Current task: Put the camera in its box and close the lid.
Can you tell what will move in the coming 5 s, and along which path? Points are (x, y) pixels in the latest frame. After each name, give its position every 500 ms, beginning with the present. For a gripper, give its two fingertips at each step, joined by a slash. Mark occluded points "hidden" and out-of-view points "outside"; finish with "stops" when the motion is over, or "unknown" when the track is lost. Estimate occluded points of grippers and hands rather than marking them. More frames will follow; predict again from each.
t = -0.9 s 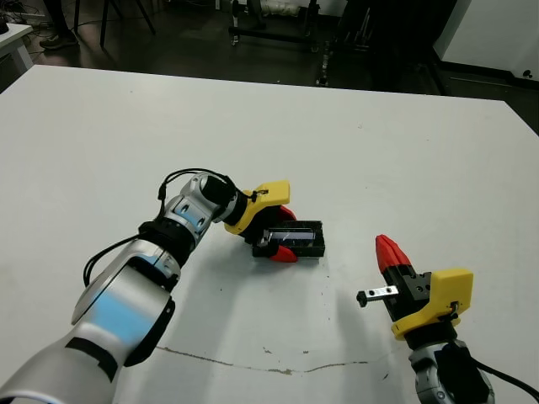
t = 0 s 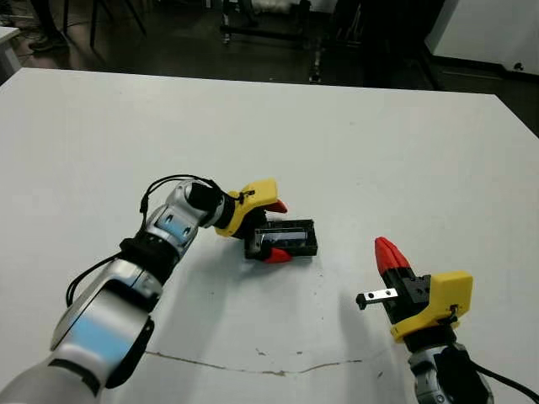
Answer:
black camera box: (281, 238) (270, 237) (271, 237) stops
left gripper: (292, 258)/(287, 211) (268, 259)/(260, 212) (225, 260)/(216, 215) (196, 200)/(168, 168) (241, 196)/(222, 177) (286, 191)/(276, 185) (283, 221)/(279, 219) (289, 221)/(285, 219) (249, 207)/(244, 205) (197, 190)/(192, 187) (145, 172)/(139, 169)
right gripper: (376, 239)/(382, 237) (375, 237)/(380, 236) (374, 237)/(379, 235) (372, 235)/(377, 233) (372, 235)/(377, 233) (371, 235)/(376, 233) (369, 238)/(374, 237) (368, 240)/(373, 238) (383, 225)/(389, 224) (402, 207)/(408, 205) (421, 189)/(427, 187)

